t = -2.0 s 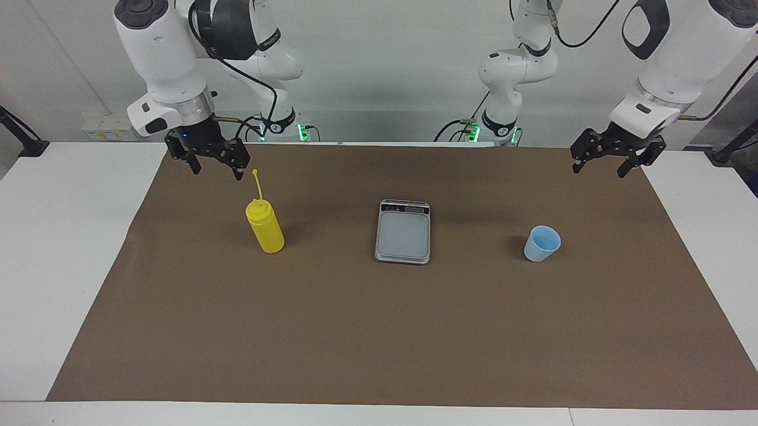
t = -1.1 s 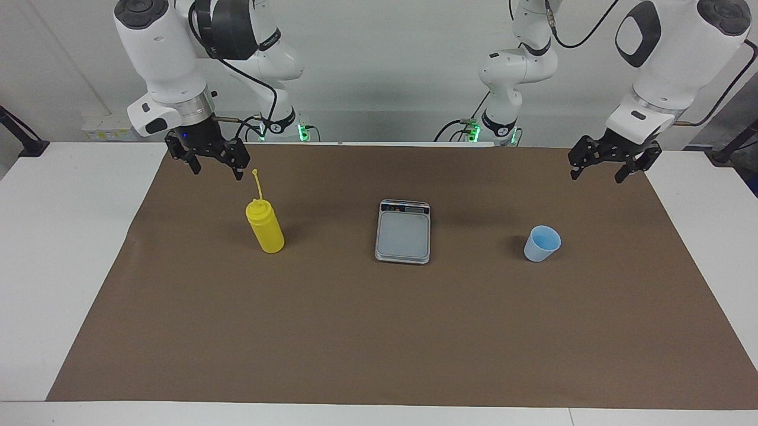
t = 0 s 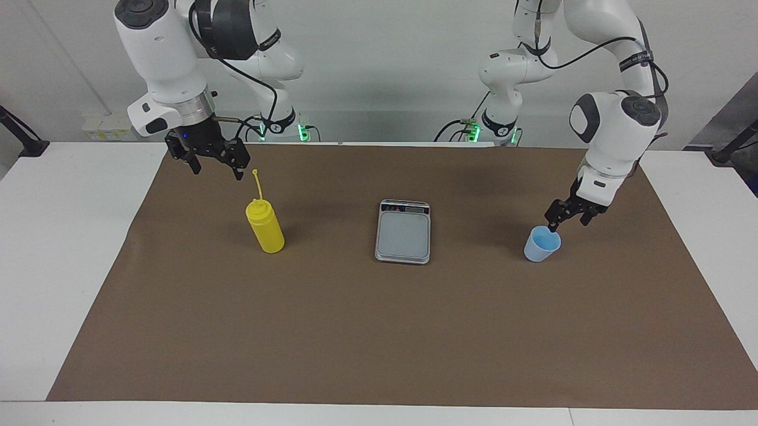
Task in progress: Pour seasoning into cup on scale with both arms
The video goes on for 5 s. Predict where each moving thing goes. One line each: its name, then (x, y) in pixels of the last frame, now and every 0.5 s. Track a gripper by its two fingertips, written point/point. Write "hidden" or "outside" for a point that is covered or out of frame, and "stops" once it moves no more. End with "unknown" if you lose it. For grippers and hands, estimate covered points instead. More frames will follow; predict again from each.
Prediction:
light blue cup: (541, 244) (541, 244) (541, 244) (541, 244) (547, 237) (497, 223) (429, 221) (415, 225) (406, 226) stops
robot's left gripper: (555, 230)/(585, 223) (548, 236)/(577, 229) (539, 245)/(567, 238) (546, 246)/(555, 244) (559, 237)/(560, 237) (492, 224)/(493, 224) (440, 226)/(441, 226) (423, 230)/(424, 230) (417, 231)/(418, 231) (414, 234)/(433, 232) (461, 229)/(496, 226)
robot's right gripper: (199, 171)/(238, 177) (199, 171)/(238, 177) (198, 171)/(237, 177) (187, 165)/(224, 173) (190, 164)/(228, 171) (192, 166)/(230, 174) (202, 165)/(233, 178) (208, 169)/(227, 189) (220, 184)/(230, 209) (238, 203)/(242, 229) (252, 206)/(254, 232)

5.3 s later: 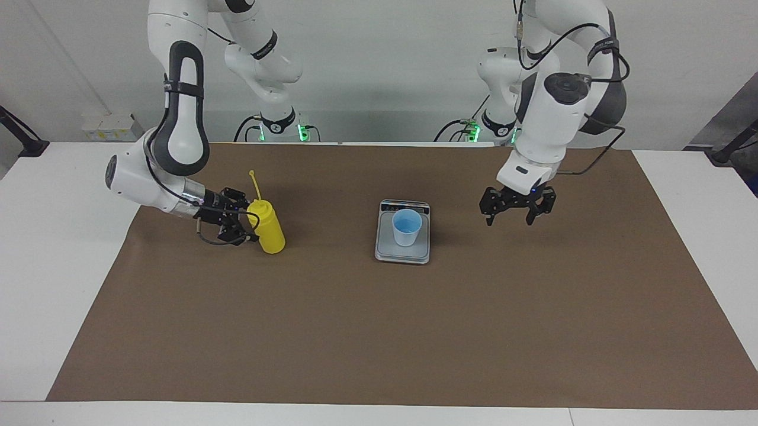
yellow squeeze bottle: (265, 225) (265, 225) (275, 228) (309, 235) (315, 235) (335, 244) (353, 251) (365, 253) (385, 250) stops
robot's left gripper: (497, 223)/(534, 222) (554, 193)/(595, 194) (576, 160)/(619, 160) (571, 162)/(614, 163) (579, 162)/(621, 164) stops
robot's right gripper: (257, 212)/(257, 238) (267, 216)/(267, 238) (273, 224)/(271, 242) (308, 232)/(308, 248) (341, 232)/(344, 247) (354, 236)/(365, 247) (346, 243)/(361, 252) (364, 249)/(383, 255) (378, 247)/(399, 251) stops

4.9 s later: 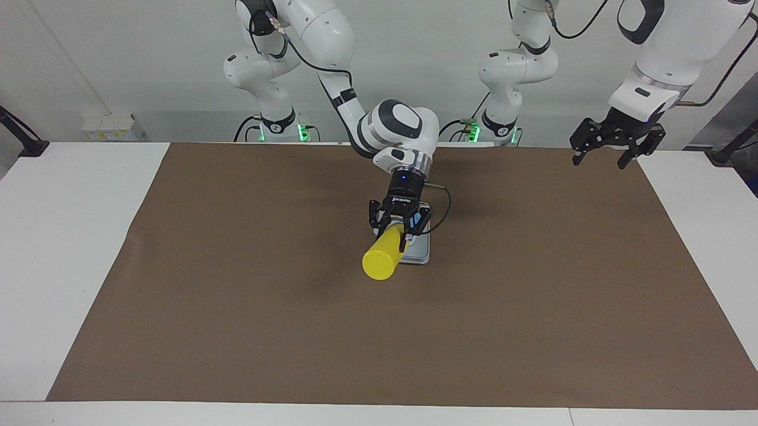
yellow squeeze bottle: (386, 251) (367, 253) (343, 258) (332, 259) (302, 245) (297, 242) (276, 227) (269, 222) stops
robot's right gripper: (375, 247)/(396, 251) (341, 251)/(356, 257) (336, 253)/(337, 264) (314, 254)/(311, 269) (297, 240)/(294, 257) (280, 222)/(280, 238) (272, 213)/(272, 235) (242, 210)/(245, 235) (218, 201)/(238, 216) (235, 194)/(271, 202) (221, 184)/(260, 190)

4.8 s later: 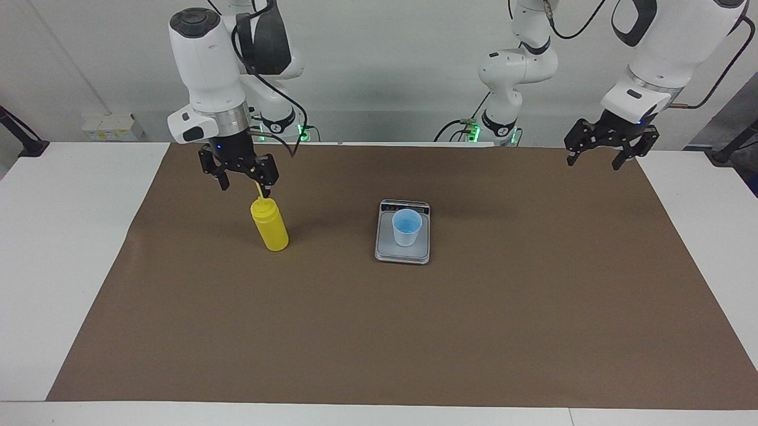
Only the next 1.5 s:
robot's right gripper: (227, 188)/(265, 196) (214, 175)/(255, 180) (218, 166)/(259, 170) (214, 167)/(256, 170)

